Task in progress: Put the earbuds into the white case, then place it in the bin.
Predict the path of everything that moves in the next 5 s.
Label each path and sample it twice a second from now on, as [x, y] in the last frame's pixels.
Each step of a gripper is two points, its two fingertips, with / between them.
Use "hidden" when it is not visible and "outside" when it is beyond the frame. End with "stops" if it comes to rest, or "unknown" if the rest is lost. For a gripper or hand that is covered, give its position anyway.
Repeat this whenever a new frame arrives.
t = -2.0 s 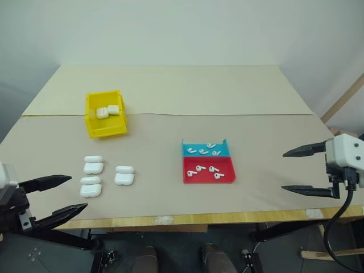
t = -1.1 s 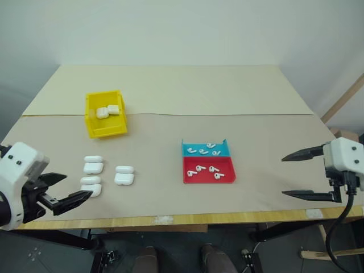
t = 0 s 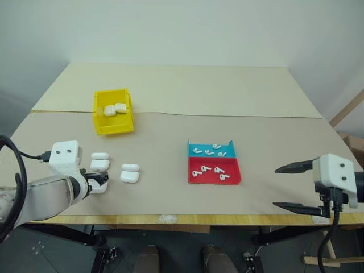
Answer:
white earbud charging case: [98, 183] [99, 183] [99, 183] [99, 183] [99, 182] [99, 181] [97, 167] [96, 122] [125, 135] [130, 150] [136, 164]
left gripper: [91, 179]/[107, 177] [91, 184]/[109, 183] [91, 187]/[112, 185] [91, 187]/[112, 185] [90, 187]/[112, 186] [89, 187]/[108, 185] [89, 172]/[106, 172] [94, 125]/[110, 132] [121, 133]/[134, 151] [128, 145]/[138, 167] [135, 155]/[143, 180]
right gripper: [275, 172]/[272, 203] [275, 172]/[272, 204] [278, 175]/[274, 206] [277, 175]/[273, 207] [277, 175]/[273, 207] [277, 175]/[273, 206] [278, 173]/[273, 205] [276, 157]/[270, 188] [268, 157]/[263, 189] [244, 161]/[244, 191] [225, 167]/[226, 188]

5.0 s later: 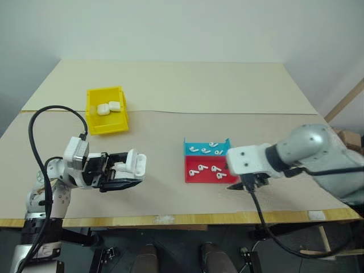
white earbud charging case: [136, 164] [138, 167] [139, 169] [139, 169] [139, 169] [139, 170] [139, 171] [139, 172] [139, 171] [139, 171] [157, 170]
white earbud: [221, 176] [221, 176] [220, 176] hidden hidden hidden hidden hidden hidden hidden [218, 156]
left gripper: [135, 155]/[143, 180] [137, 158]/[145, 184] [138, 160]/[146, 187] [138, 161]/[146, 187] [138, 161]/[146, 187] [138, 161]/[146, 187] [138, 163]/[146, 189] [138, 163]/[146, 188] [138, 163]/[146, 188] [138, 162]/[146, 187] [155, 160]/[166, 189]
right gripper: [225, 167]/[226, 188] [220, 170]/[224, 185] [217, 172]/[222, 183] [217, 172]/[221, 182] [217, 172]/[221, 181] [217, 172]/[220, 181] [218, 172]/[220, 180] [218, 173]/[219, 180] [218, 173]/[219, 179] [218, 173]/[219, 179] [216, 151]/[217, 160]

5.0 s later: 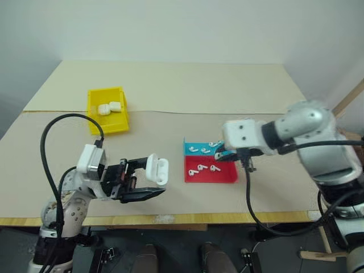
white earbud charging case: [157, 170] [168, 168] [172, 170] [172, 171] [173, 171] [169, 173] [164, 176] [160, 179] [161, 178] stops
white earbud: [218, 156] [213, 124] [192, 150] [182, 154] [179, 159] [175, 162] [170, 167] [165, 172] stops
left gripper: [155, 160]/[166, 189] [166, 158]/[177, 189] [169, 159]/[181, 192] [170, 159]/[181, 192] [171, 160]/[182, 193] [167, 162]/[178, 194] [163, 165]/[173, 196] [159, 167]/[168, 198] [160, 167]/[169, 197] stops
right gripper: [216, 151]/[217, 160] [210, 119]/[208, 130] [189, 142]/[188, 156] [177, 148]/[178, 162] [173, 152]/[175, 166] [181, 144]/[182, 157] [192, 133]/[191, 146] [202, 123]/[201, 136] [201, 130]/[202, 140] [201, 136]/[203, 144] [201, 140]/[204, 147]

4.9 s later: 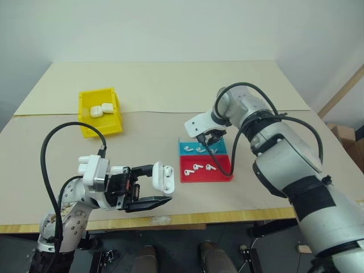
white earbud charging case: [164, 179] [161, 179] [158, 179] [155, 178] [149, 177] [153, 177] stops
white earbud: [168, 171] [166, 171] [163, 171] [160, 171] [154, 169] [159, 169] stops
left gripper: [163, 168]/[173, 197] [160, 168]/[170, 198] [157, 168]/[168, 198] [154, 167]/[165, 198] [147, 165]/[158, 197] [152, 166]/[163, 197] stops
right gripper: [201, 140]/[204, 147] [198, 141]/[202, 148] [196, 143]/[199, 150] [194, 144]/[198, 151] [196, 145]/[199, 152] stops

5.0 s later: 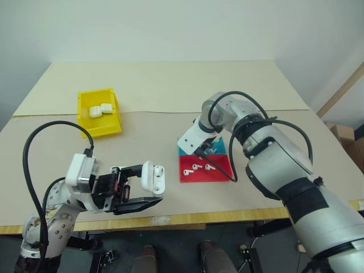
white earbud charging case: [153, 178] [156, 177] [157, 178] [157, 179] [156, 179] [157, 179] [157, 179] [157, 179] [157, 179] [156, 176] [152, 168]
white earbud: [159, 171] [162, 169] [162, 171] [162, 171] [162, 172] [162, 172] [162, 171] [162, 171] [162, 171] [161, 169] [158, 162]
left gripper: [152, 168]/[163, 198] [155, 167]/[167, 197] [156, 168]/[167, 198] [156, 168]/[167, 199] [155, 169]/[167, 200] [155, 169]/[167, 199] [156, 168]/[167, 199] [156, 168]/[167, 198] [156, 168]/[167, 198] [155, 166]/[166, 196] [151, 159]/[163, 188]
right gripper: [197, 146]/[201, 152] [197, 147]/[201, 152] [197, 147]/[201, 152] [197, 147]/[201, 152] [197, 147]/[201, 152] [197, 147]/[201, 152] [197, 148]/[201, 152] [197, 148]/[201, 152] [197, 148]/[200, 152] [196, 143]/[199, 148] [185, 109]/[185, 117]

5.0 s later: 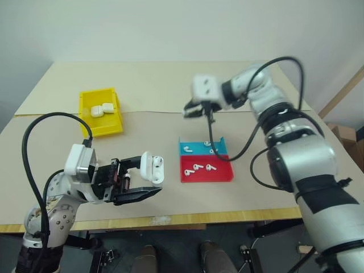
white earbud charging case: [152, 168] [155, 164] [159, 162] [165, 161] [170, 159] [178, 158] stops
white earbud: [158, 162] [160, 158] [166, 156] [172, 155] [176, 153] [183, 152] [183, 152] stops
white earbud: [185, 113] [243, 75] [220, 119] [203, 142] [193, 145] [187, 152] [185, 156] [184, 160] [184, 162] stops
left gripper: [151, 159]/[163, 188] [153, 155]/[165, 184] [158, 152]/[169, 184] [163, 151]/[175, 183] [168, 150]/[178, 180] [176, 150]/[185, 179] stops
right gripper: [185, 109]/[185, 117] [243, 69]/[238, 81] [220, 112]/[215, 126] [202, 135]/[199, 149] [192, 138]/[189, 152] [185, 145]/[183, 158] [184, 149]/[181, 162] [183, 153]/[180, 166] [183, 155]/[180, 168] [181, 154]/[180, 174] [193, 139]/[191, 155]

